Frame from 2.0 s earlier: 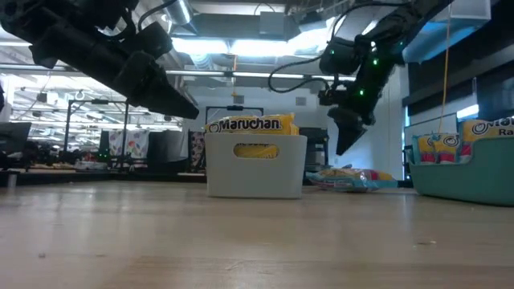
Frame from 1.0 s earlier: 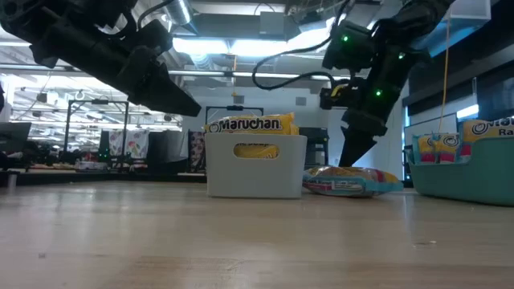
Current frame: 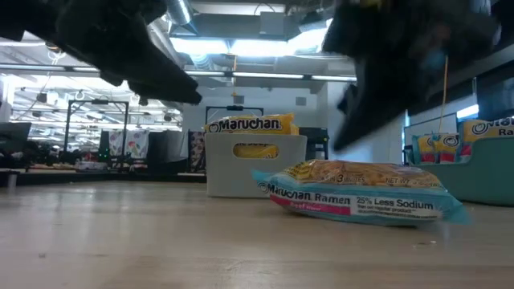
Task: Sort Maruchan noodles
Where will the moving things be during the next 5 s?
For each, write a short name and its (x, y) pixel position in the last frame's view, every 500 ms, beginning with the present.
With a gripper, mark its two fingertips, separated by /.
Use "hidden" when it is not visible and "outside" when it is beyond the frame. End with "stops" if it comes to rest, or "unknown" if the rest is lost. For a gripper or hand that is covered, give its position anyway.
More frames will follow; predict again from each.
blue and yellow Maruchan ramen packet: (360, 193) (360, 193) (360, 193) (370, 195) (385, 197) (385, 197) (385, 197) (382, 194) (379, 190) (365, 186) (361, 187)
robot's left gripper: (201, 99)/(197, 89) (262, 78)/(265, 62) (328, 110)/(353, 102) (279, 167)/(292, 177) (224, 111)/(225, 116) (265, 145)/(271, 147) (290, 159)/(300, 158) (290, 184)/(300, 187) (290, 183)/(300, 186) (290, 182)/(300, 186) (290, 171)/(301, 172)
robot's right gripper: (338, 152)/(337, 153) (359, 111)/(353, 122) (376, 154)/(368, 169) (387, 160)/(379, 190) (409, 94)/(397, 150) (413, 147)/(414, 185) (418, 143)/(419, 184) (407, 152)/(408, 203) (371, 165)/(384, 218) (338, 152)/(352, 202) (336, 163)/(341, 181)

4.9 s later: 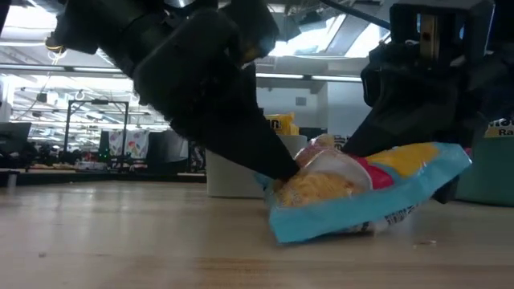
blue and yellow Maruchan ramen packet: (361, 188) (357, 183) (382, 163) (425, 109) (441, 64) (484, 82) (497, 76) (502, 82) (509, 119) (508, 129) (512, 138)
robot's left gripper: (289, 178)/(300, 181) (276, 146)/(282, 144) (248, 102)/(241, 89) (235, 106)/(220, 94) (235, 109)/(221, 100) (238, 110)/(223, 103) (241, 111)/(228, 105) (243, 112)/(232, 106) (244, 112)/(233, 107) (245, 113)/(234, 107) (247, 113)/(237, 108)
robot's right gripper: (335, 161)/(342, 185) (337, 161)/(339, 174) (363, 137)/(362, 147) (423, 83)/(419, 91) (437, 35)/(432, 42) outside/(505, 76) outside outside/(512, 70) outside outside outside

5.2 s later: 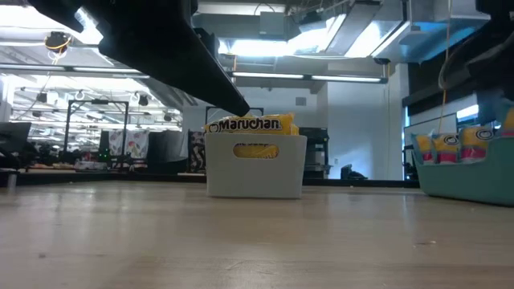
robot's left gripper: (247, 113)/(237, 108) (247, 113)/(238, 108) (229, 59)/(217, 44) (176, 70)/(170, 67) (181, 65)/(181, 65) (157, 65)/(157, 65) (146, 66)/(146, 66) (143, 77)/(143, 77) stops
robot's right gripper: outside outside (512, 85)/(485, 90) (422, 51)/(413, 59) (403, 34)/(402, 34) (421, 27)/(421, 28) (417, 46)/(416, 48) (417, 54)/(416, 55) stops

